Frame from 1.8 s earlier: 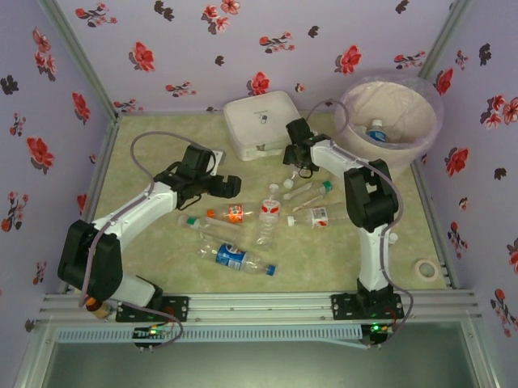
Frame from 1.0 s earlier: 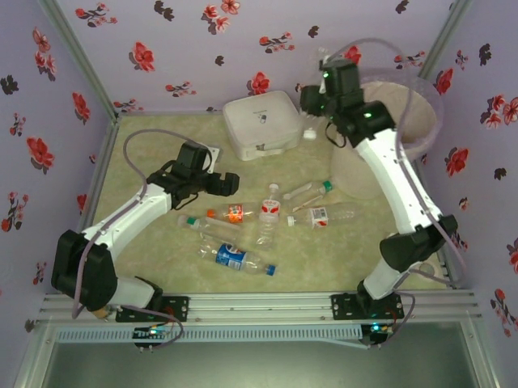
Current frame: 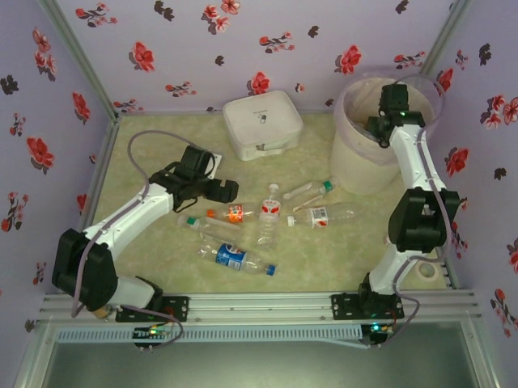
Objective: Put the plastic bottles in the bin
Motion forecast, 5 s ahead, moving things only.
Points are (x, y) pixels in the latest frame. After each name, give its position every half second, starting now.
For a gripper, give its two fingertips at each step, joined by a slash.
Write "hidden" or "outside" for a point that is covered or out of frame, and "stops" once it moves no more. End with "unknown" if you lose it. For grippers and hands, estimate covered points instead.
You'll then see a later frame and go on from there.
clear tea bottle with green neck band: (308, 194) (308, 194) (308, 194) (308, 194) (308, 194) (300, 177) (280, 162) (276, 160) (320, 113) (360, 102) (366, 110)
robot's left gripper: (206, 183)/(233, 190) (209, 184)/(235, 192) (233, 170)/(258, 183) (283, 181)/(298, 199) (291, 194)/(303, 208) (286, 188)/(296, 199) (258, 170)/(269, 178) (263, 173)/(273, 180) (254, 168)/(276, 181) (224, 187)/(247, 197) (221, 193)/(244, 202)
robot's right gripper: (375, 134)/(386, 136) (365, 133)/(391, 138) (380, 103)/(414, 110) (379, 110)/(411, 125) (374, 128)/(405, 142) (366, 126)/(393, 142) (295, 125)/(315, 137) (285, 133)/(295, 138) (319, 86)/(328, 90) (406, 50)/(420, 54) (364, 93)/(375, 97)

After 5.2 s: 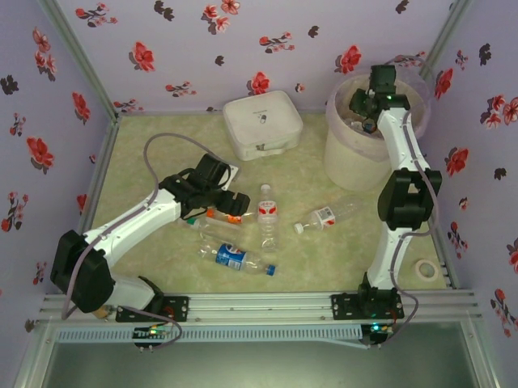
clear tea bottle with green neck band: (361, 116) (358, 119) (357, 118) (357, 118) (357, 118) (357, 118) (357, 118) hidden hidden hidden (353, 124)
clear bottle with red and white barcode label: (327, 216) (327, 216) (327, 216) (327, 216) (327, 216) (328, 216) (329, 212) (344, 158) (359, 123) (367, 120) (374, 118)
robot's left gripper: (220, 194)/(244, 203) (219, 195)/(245, 205) (223, 191)/(249, 201) (229, 187)/(255, 197) (230, 188)/(255, 196) (230, 187)/(256, 196) (232, 184)/(258, 192) (233, 182)/(259, 190) (229, 180)/(255, 187) (227, 180)/(253, 187) (225, 182)/(251, 190)
robot's right gripper: (357, 104)/(366, 107) (354, 105)/(378, 115) (384, 99)/(413, 117) (366, 171)/(380, 192) (342, 194)/(355, 219) (344, 198)/(354, 217) (349, 197)/(356, 207) (345, 142)/(356, 148) (410, 53)/(422, 57) (381, 73)/(389, 76) (368, 104)/(375, 108)

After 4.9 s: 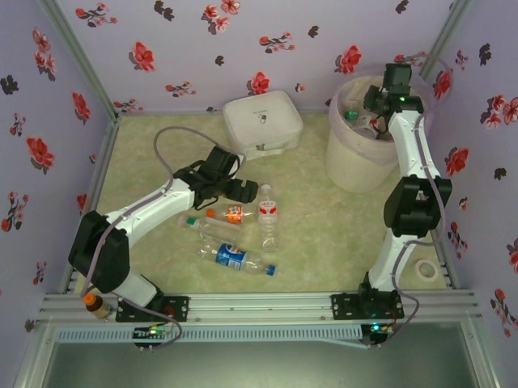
clear water bottle with red label: (267, 217) (267, 217) (267, 217) (267, 217) (268, 217) (268, 217) (272, 218) (282, 212) (302, 179) (355, 120) (370, 104)
robot's left gripper: (225, 182)/(251, 189) (224, 183)/(251, 191) (224, 183)/(251, 191) (219, 180)/(246, 186) (195, 190)/(222, 193) (194, 190)/(222, 192) (196, 188)/(224, 190) (199, 187)/(226, 189) stops
robot's right gripper: (370, 100)/(377, 103) (364, 104)/(380, 112) (374, 98)/(402, 110) (325, 109)/(358, 111) (266, 187)/(292, 185) (257, 198)/(280, 198) (270, 199)/(284, 200) (280, 191)/(291, 193) (293, 148)/(305, 150) (369, 54)/(386, 57) (391, 58)/(405, 61)

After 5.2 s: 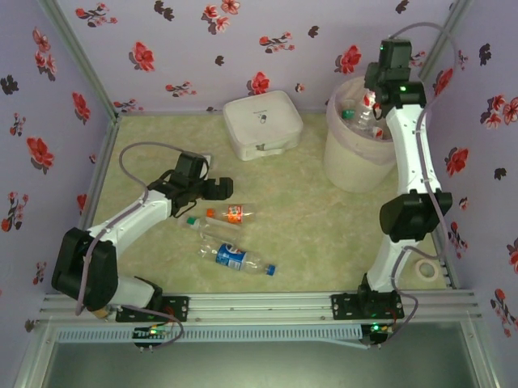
clear tea bottle with green neck band: (351, 123) (351, 123) (351, 123) (349, 119) (346, 115) (344, 112) (344, 112) (344, 112) (344, 112) (344, 112) hidden
clear water bottle with red label: (365, 109) (362, 116) (362, 117) (359, 111) (356, 106) stops
clear tea bottle with green neck band: (212, 228) (212, 228) (212, 228) (212, 228) (212, 228) (212, 228) (212, 228) (212, 228) (212, 228) (212, 219) (228, 178)
white bin with plastic liner: (376, 129) (376, 129) (376, 129) (373, 127) (369, 124) stops
robot's left gripper: (201, 185)/(228, 185) (201, 185)/(228, 185) (201, 186)/(228, 186) (201, 186)/(228, 187) (201, 187)/(227, 188) (191, 201)/(219, 202) (163, 223)/(191, 209) (186, 228)/(194, 209) (190, 231)/(194, 215) (188, 222)/(191, 214) (201, 160)/(205, 153)
robot's right gripper: (377, 73)/(391, 76) (368, 91)/(379, 95) (365, 99)/(388, 108) (379, 97)/(405, 105) (369, 115)/(380, 118) (364, 113)/(383, 120) (364, 106)/(389, 115) (358, 113)/(382, 123) (356, 115)/(380, 124) (352, 116)/(374, 124) (309, 119)/(328, 120)

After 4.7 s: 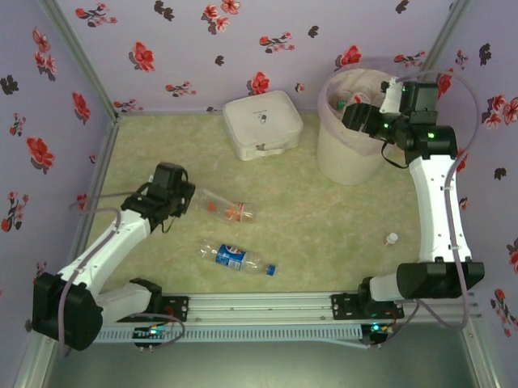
clear tea bottle with green neck band: (211, 203) (239, 161) (247, 156) (268, 141) (320, 108) (379, 81) (383, 106) (385, 112) stops
robot's left gripper: (186, 198)/(189, 190) (221, 146)/(224, 141) (233, 138)/(236, 135) (241, 138)/(244, 135) (219, 146)/(240, 139) (209, 170)/(236, 171) (206, 177)/(233, 180) (206, 180)/(233, 183) (208, 187)/(235, 196) (218, 217)/(240, 236) (220, 243)/(239, 264)
robot's right gripper: (346, 115)/(368, 122) (274, 140)/(293, 139) (247, 165)/(265, 167) (253, 164)/(260, 165) (316, 110)/(325, 113) (383, 80)/(394, 85) (370, 108)/(392, 119) (385, 97)/(397, 102) (380, 99)/(393, 105) (383, 92)/(407, 103) (377, 100)/(400, 111)

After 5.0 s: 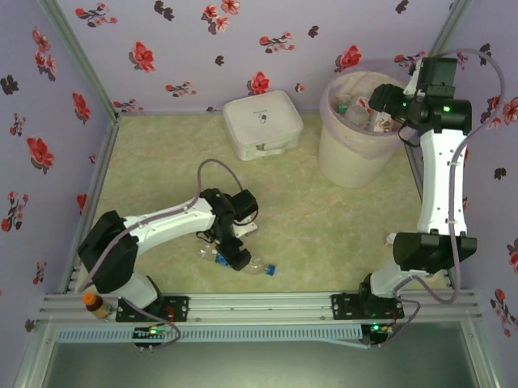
clear bottle with blue label and cap: (236, 259) (235, 258) (236, 247) (245, 207) (255, 178) (264, 171) (267, 172) (323, 114) (373, 71) (361, 91) (359, 95)
robot's left gripper: (220, 243)/(239, 264) (219, 252)/(236, 273) (230, 250)/(239, 261) (241, 229)/(250, 239) (249, 172)/(259, 175) (260, 172)/(269, 174) (262, 173)/(271, 176) (245, 166)/(266, 171) (222, 176)/(246, 175) (211, 190)/(235, 183) (208, 194)/(233, 187)
robot's right gripper: (377, 100)/(400, 110) (377, 100)/(401, 111) (379, 99)/(403, 110) (365, 104)/(387, 114) (301, 140)/(318, 143) (269, 139)/(285, 143) (270, 140)/(275, 141) (322, 87)/(328, 89) (406, 33)/(414, 38) (378, 64)/(384, 70) (371, 70)/(379, 77)

